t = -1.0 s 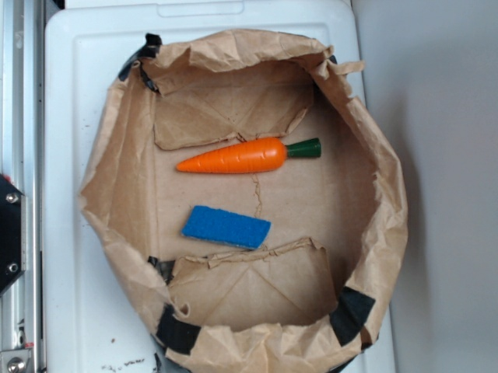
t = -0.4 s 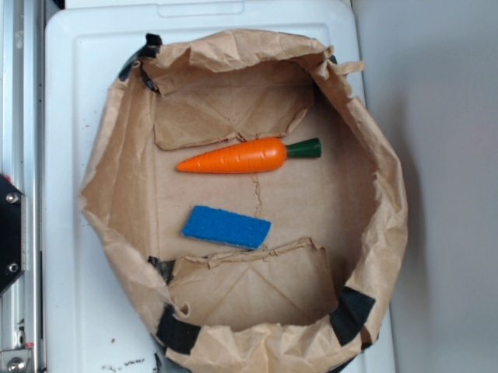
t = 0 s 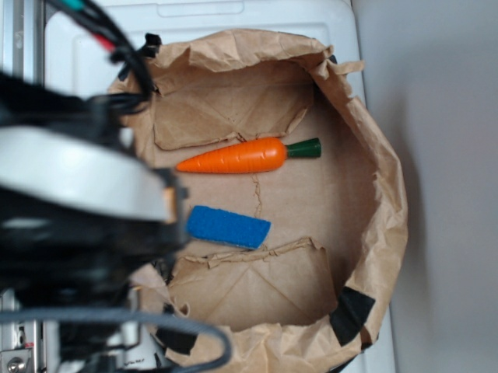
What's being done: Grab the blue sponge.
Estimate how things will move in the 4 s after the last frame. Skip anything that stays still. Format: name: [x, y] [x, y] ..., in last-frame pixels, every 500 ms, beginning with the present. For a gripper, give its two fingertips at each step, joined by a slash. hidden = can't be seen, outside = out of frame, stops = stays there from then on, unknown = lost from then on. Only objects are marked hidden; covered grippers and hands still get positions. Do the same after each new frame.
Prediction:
blue sponge: [226, 227] hidden hidden hidden [226, 227] [226, 227] [226, 227] [210, 229] [211, 215]
robot's right gripper: [107, 182]/[108, 298] [173, 197]/[160, 304] [199, 218]/[176, 341] [237, 194]/[225, 298] [254, 179]/[239, 259] [250, 189]/[236, 255] [248, 198]/[237, 254] [230, 216]/[219, 262] [238, 195]/[228, 249]

